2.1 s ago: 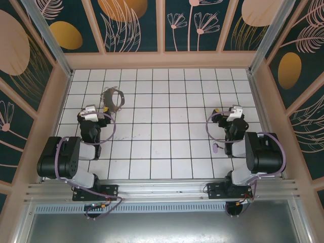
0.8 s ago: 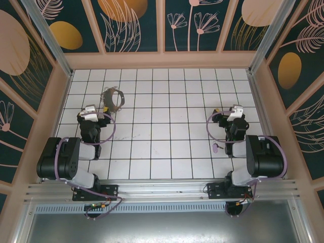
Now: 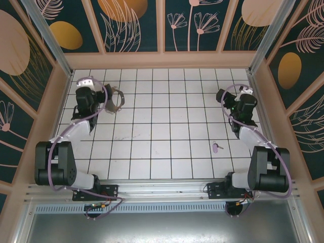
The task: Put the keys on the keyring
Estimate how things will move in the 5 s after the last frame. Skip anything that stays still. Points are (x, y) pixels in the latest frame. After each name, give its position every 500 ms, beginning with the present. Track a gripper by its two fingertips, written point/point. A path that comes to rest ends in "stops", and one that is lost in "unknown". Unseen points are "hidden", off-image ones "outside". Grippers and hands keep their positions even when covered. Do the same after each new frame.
robot's left gripper: (88, 89)/(105, 86) (99, 86)/(114, 81) (109, 89)/(122, 86) (114, 90)/(124, 88) (114, 89)/(122, 87) stops
robot's right gripper: (222, 90)/(236, 97) (199, 100)/(210, 104) (181, 110)/(192, 112) (178, 111)/(188, 114) stops

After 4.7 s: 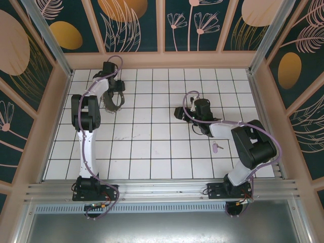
metal oval key holder with small rings: (113, 100) (113, 99) (112, 99) (112, 100) (112, 100) (122, 106) (134, 115) (159, 132) (169, 138) stops
robot's left gripper: (114, 89)/(121, 88) (113, 89)/(120, 89) (112, 90)/(120, 89) (114, 96)/(121, 95) (119, 101)/(127, 99) (125, 106)/(132, 105) (147, 119)/(154, 119) (171, 139)/(180, 140) (173, 108)/(184, 110) (176, 115)/(182, 118) (180, 123)/(187, 126)
robot's right gripper: (176, 111)/(186, 113) (176, 111)/(186, 113) (176, 111)/(186, 113) (176, 111)/(186, 113) (179, 110)/(189, 112) (183, 107)/(193, 109) (186, 108)/(197, 111) (194, 107)/(209, 111) (198, 111)/(211, 119) (200, 117)/(212, 124) (205, 116)/(218, 125)

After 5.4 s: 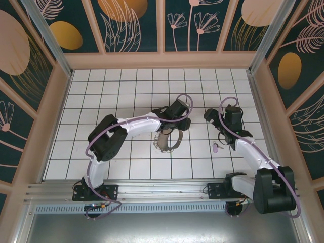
metal oval key holder with small rings: (169, 138) (169, 138) (169, 138) (168, 137) (168, 136) (169, 134) (167, 124) (166, 114) (164, 103) (169, 106) (173, 110)
robot's left gripper: (182, 121)/(187, 123) (180, 124)/(186, 125) (179, 124)/(184, 126) (177, 123)/(182, 125) (175, 123)/(178, 124) (175, 122)/(175, 122) (176, 109)/(176, 109) (167, 101)/(167, 101) (164, 94)/(164, 94) (172, 100)/(172, 100) (176, 97)/(176, 97)
robot's right gripper: (208, 113)/(221, 122) (209, 114)/(221, 124) (208, 114)/(221, 124) (208, 114)/(221, 124) (208, 115)/(221, 124) (208, 115)/(221, 125) (207, 111)/(219, 120) (204, 96)/(215, 103) (196, 90)/(204, 94) (189, 93)/(194, 92) (181, 99)/(183, 97)

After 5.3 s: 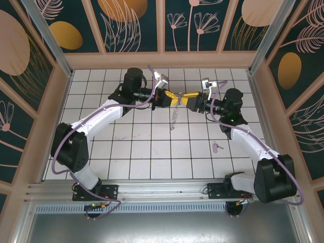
metal oval key holder with small rings: (176, 111) (180, 115) (175, 116) (173, 114) (176, 114) (176, 115) (173, 111) (178, 102) (179, 92) (178, 87) (174, 86)
robot's left gripper: (177, 100)/(177, 100) (176, 100)/(176, 100) (176, 101)/(176, 101) (176, 100)/(176, 100) (176, 100)/(176, 100) (176, 99)/(176, 99) (166, 77)/(169, 83) (162, 72)/(167, 78) (163, 69)/(168, 73) (167, 69)/(170, 72) (169, 67)/(171, 70)
robot's right gripper: (182, 99)/(184, 96) (180, 98)/(181, 96) (178, 99)/(179, 98) (179, 99)/(179, 99) (177, 100)/(178, 99) (178, 98)/(178, 98) (180, 97)/(180, 97) (182, 87)/(182, 87) (183, 72)/(183, 72) (180, 67)/(180, 67) (179, 67)/(179, 67)

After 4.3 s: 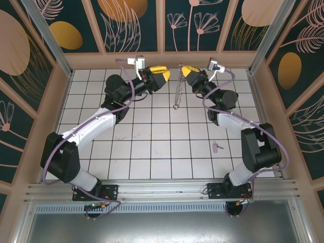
metal oval key holder with small rings: (179, 87) (176, 86) (172, 86) (174, 89) (173, 91) (172, 93) (171, 95) (173, 101) (175, 91) (174, 91) (173, 96)
robot's left gripper: (165, 68)/(168, 72) (168, 69)/(170, 72) (169, 67)/(171, 69) (170, 67)/(171, 69) (171, 68)/(171, 68) (171, 73)/(171, 73) (168, 72)/(168, 72) (171, 77)/(171, 77) (173, 78)/(173, 78) stops
robot's right gripper: (184, 67)/(184, 67) (179, 67)/(179, 67) (178, 68)/(178, 68) (176, 69)/(176, 69) (176, 69)/(176, 69) (192, 72)/(193, 69) (188, 82)/(191, 80) (187, 85)/(189, 82) (188, 82)/(190, 78) (182, 82)/(183, 79) (177, 81)/(177, 79)

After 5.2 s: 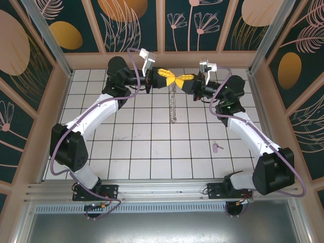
metal oval key holder with small rings: (173, 100) (173, 94) (174, 85) (174, 76) (173, 74) (169, 75) (171, 71) (170, 72) (168, 75) (168, 74) (165, 70)
robot's left gripper: (174, 78)/(174, 78) (170, 62)/(172, 70) (161, 51)/(164, 56) (163, 52)/(164, 55) (167, 53)/(166, 55) (167, 52)/(166, 53) (166, 54)/(166, 55) (166, 51)/(166, 53) (167, 52)/(167, 53) stops
robot's right gripper: (176, 80)/(176, 80) (179, 73)/(179, 73) (188, 59)/(188, 59) (181, 52)/(181, 52) (177, 53)/(177, 52) (174, 54)/(174, 54) stops

